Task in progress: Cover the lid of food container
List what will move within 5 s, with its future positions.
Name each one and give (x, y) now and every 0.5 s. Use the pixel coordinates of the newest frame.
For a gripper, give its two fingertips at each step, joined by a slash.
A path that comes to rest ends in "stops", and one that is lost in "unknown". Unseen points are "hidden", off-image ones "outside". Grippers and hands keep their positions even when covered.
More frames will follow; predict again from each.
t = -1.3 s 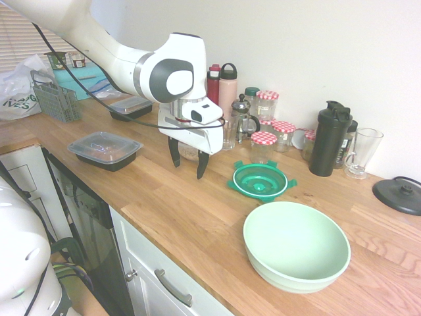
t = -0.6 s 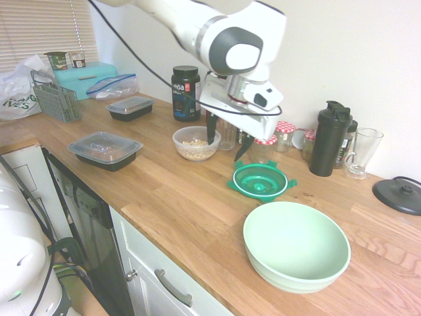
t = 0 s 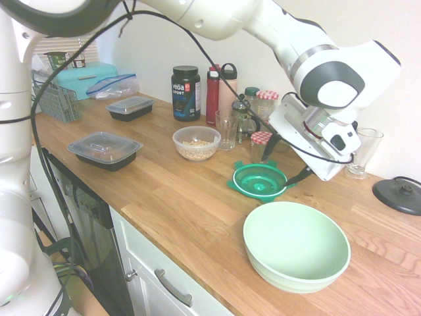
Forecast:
green lid with white handle: (261, 181) (261, 181) (259, 181) (259, 180) (255, 177) (261, 172) (271, 160) (271, 109) (264, 109) (256, 109) (246, 113)
gripper: (296, 188)/(277, 164) (303, 204)/(289, 177) (286, 198)/(276, 171) (285, 201)/(276, 175) (285, 201)/(279, 184) (276, 191)/(275, 188) (304, 173)/(304, 173) (309, 105)/(309, 105) (291, 94)/(290, 94) (279, 81)/(279, 81) (259, 89)/(259, 89)

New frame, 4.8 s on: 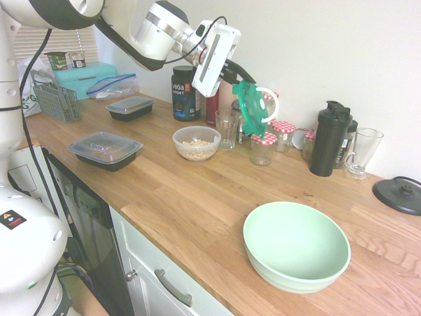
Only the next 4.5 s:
green lid with white handle: (252, 109) (233, 117) (212, 123) (201, 121) (199, 123) (196, 125) (197, 126) (191, 129) (185, 131) (188, 133)
clear round food container with oats: (197, 143) (197, 143) (197, 143) (195, 143) (194, 143) (192, 143) (192, 144) (189, 144) stops
gripper: (268, 82)/(268, 82) (244, 89)/(244, 89) (220, 101)/(220, 101) (209, 98)/(209, 99) (207, 102)/(207, 102) (202, 101)/(202, 101) (201, 106)/(201, 106) (192, 108)/(192, 114) (186, 116)/(180, 128) (197, 102)/(183, 114)

